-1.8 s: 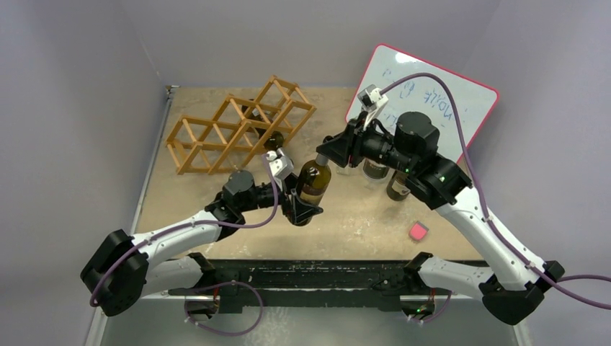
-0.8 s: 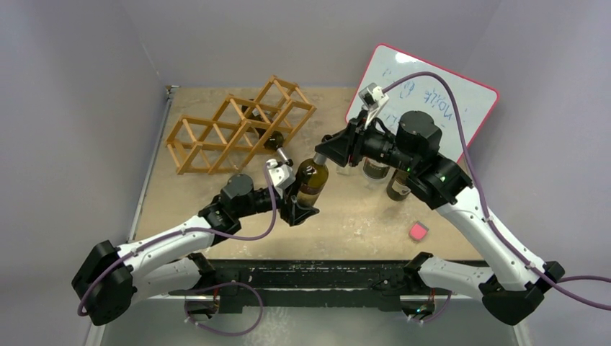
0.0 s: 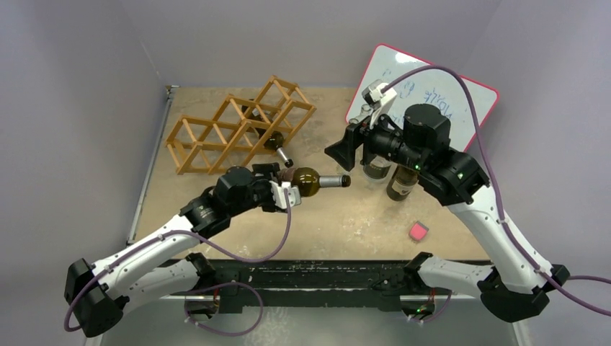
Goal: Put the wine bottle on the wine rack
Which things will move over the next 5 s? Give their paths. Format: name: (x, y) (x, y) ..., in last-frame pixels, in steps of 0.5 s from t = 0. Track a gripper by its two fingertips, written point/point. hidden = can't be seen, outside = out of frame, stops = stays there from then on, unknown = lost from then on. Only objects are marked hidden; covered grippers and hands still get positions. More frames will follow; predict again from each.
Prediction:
dark green wine bottle: (304, 181) (291, 196) (288, 197) (287, 196) (286, 196) (287, 195) (295, 177) (302, 161) (308, 152) (307, 149) (304, 142)
robot's left gripper: (280, 167)/(286, 191) (272, 173)/(272, 196) (267, 176)/(267, 199) (267, 176)/(267, 198) (266, 176)/(266, 199) (268, 175)/(268, 198) (268, 164)/(273, 193) (246, 142)/(269, 168) (211, 129)/(249, 132) (215, 126)/(251, 125) (194, 131)/(227, 123)
robot's right gripper: (326, 149)/(345, 133) (319, 184)/(333, 166) (305, 212)/(316, 193) (305, 214)/(315, 196) (305, 216)/(308, 210) (308, 215)/(312, 208) (318, 204)/(324, 197) (323, 195)/(330, 189) (323, 185)/(331, 182) (319, 185)/(327, 181) (315, 175)/(324, 172)

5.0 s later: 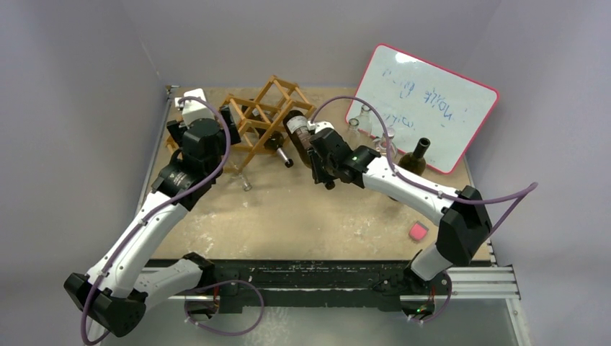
dark green wine bottle: (304, 141) (300, 133) (290, 118) (284, 112) stops
robot's left gripper: (193, 132)/(226, 122) (188, 140)/(220, 129) (196, 132)/(228, 122) (202, 131)/(235, 124) (205, 131)/(237, 125) (205, 131)/(237, 125) (205, 131)/(237, 125) (206, 130)/(239, 126) (223, 127)/(254, 130) stops
robot's right gripper: (315, 174)/(323, 172) (313, 165)/(320, 162) (306, 152)/(313, 148) (300, 146)/(307, 142) (297, 141)/(304, 137) (293, 132)/(304, 126) (290, 126)/(306, 119) (318, 103)/(338, 99) (341, 125)/(363, 124) (344, 124)/(361, 125) (347, 122)/(356, 123)

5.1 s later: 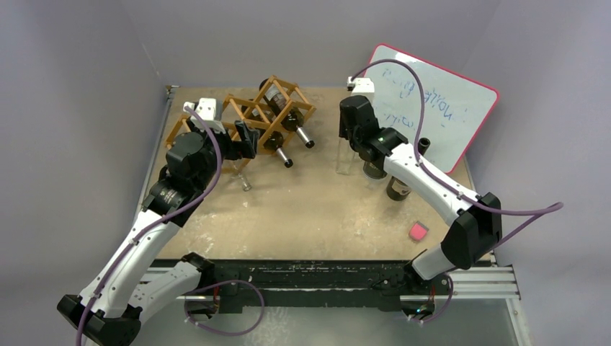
square clear glass bottle: (347, 153) (337, 165) (325, 179) (313, 186) (310, 182) (308, 177) (305, 176) (297, 180) (294, 182) (291, 183) (288, 183)
robot's left gripper: (227, 128)/(257, 131) (256, 137)/(280, 147) (287, 171)/(306, 189) (298, 177)/(314, 197) (298, 182)/(312, 201) (301, 181)/(310, 196) (289, 170)/(295, 188) (283, 168)/(285, 187) (282, 166)/(283, 184) (280, 165)/(281, 183) (276, 166)/(276, 184)
robot's right gripper: (346, 123)/(355, 123) (336, 134)/(345, 131) (326, 151)/(333, 147) (317, 156)/(323, 151) (314, 154)/(320, 151) (314, 152)/(319, 148) (323, 155)/(337, 145) (314, 168)/(326, 154) (297, 189)/(308, 174) (295, 190)/(303, 177) (293, 193)/(300, 180)

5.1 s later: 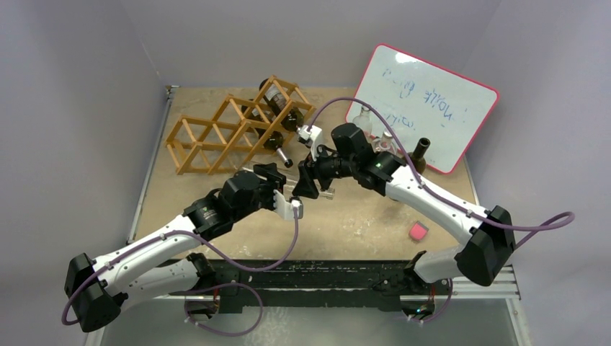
square clear glass bottle: (287, 183) (287, 183) (291, 176) (296, 165) (292, 166) (276, 160) (266, 153) (253, 141) (249, 138) (245, 135) (243, 134)
robot's left gripper: (276, 166)/(276, 183) (277, 165)/(277, 182) (275, 160)/(277, 182) (257, 143)/(275, 171) (195, 120)/(236, 121) (200, 128)/(239, 125) (195, 133)/(232, 126) (180, 135)/(218, 126) (169, 131)/(211, 124) stops
robot's right gripper: (293, 194)/(301, 180) (294, 198)/(300, 185) (298, 192)/(307, 180) (309, 181)/(322, 171) (303, 184)/(316, 175) (284, 180)/(297, 173) (275, 170)/(288, 165) (259, 159)/(273, 156) (247, 149)/(261, 147) (244, 142)/(258, 141) (240, 145)/(255, 144)

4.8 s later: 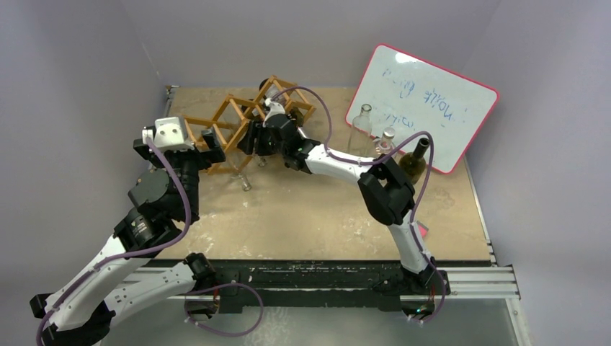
round clear glass bottle: (359, 137) (359, 137) (359, 137) (359, 137) (359, 137) (359, 137) (357, 138) (347, 143) (329, 167) (320, 178) (319, 178)
robot's left gripper: (171, 131)/(212, 126) (170, 131)/(212, 126) (168, 131)/(211, 126) (183, 134)/(223, 131) (230, 146)/(264, 149) (239, 142)/(273, 144) (239, 142)/(273, 143) (249, 149)/(281, 154) (288, 167)/(310, 182) (307, 179)/(324, 196) (310, 180)/(323, 196)
robot's right gripper: (241, 145)/(255, 144) (236, 145)/(256, 144) (243, 132)/(264, 131) (274, 116)/(298, 113) (350, 110)/(377, 114) (353, 113)/(377, 115) (362, 113)/(370, 113) (349, 120)/(358, 118) (337, 146)/(344, 143) (335, 160)/(341, 158) (333, 156)/(339, 155)

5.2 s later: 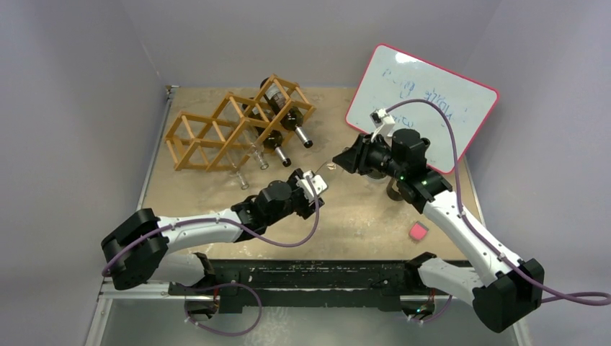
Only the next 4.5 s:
round clear glass bottle: (319, 178) (318, 179) (316, 182) (310, 188) (306, 194) (303, 195) (303, 191) (318, 173) (327, 161) (321, 161)
robot's left gripper: (310, 182)/(322, 199) (310, 183)/(320, 198) (304, 178)/(311, 195) (298, 178)/(298, 194) (299, 182)/(297, 196) (298, 183)/(295, 197) (297, 181)/(293, 196) (299, 167)/(301, 189) (276, 120)/(301, 138) (209, 100)/(242, 97)
robot's right gripper: (333, 159)/(339, 157) (332, 161)/(338, 159) (332, 163)/(344, 159) (336, 170)/(349, 159) (320, 200)/(330, 185) (315, 214)/(324, 199) (314, 213)/(320, 201) (326, 190)/(338, 181) (332, 181)/(346, 174) (326, 182)/(340, 174)

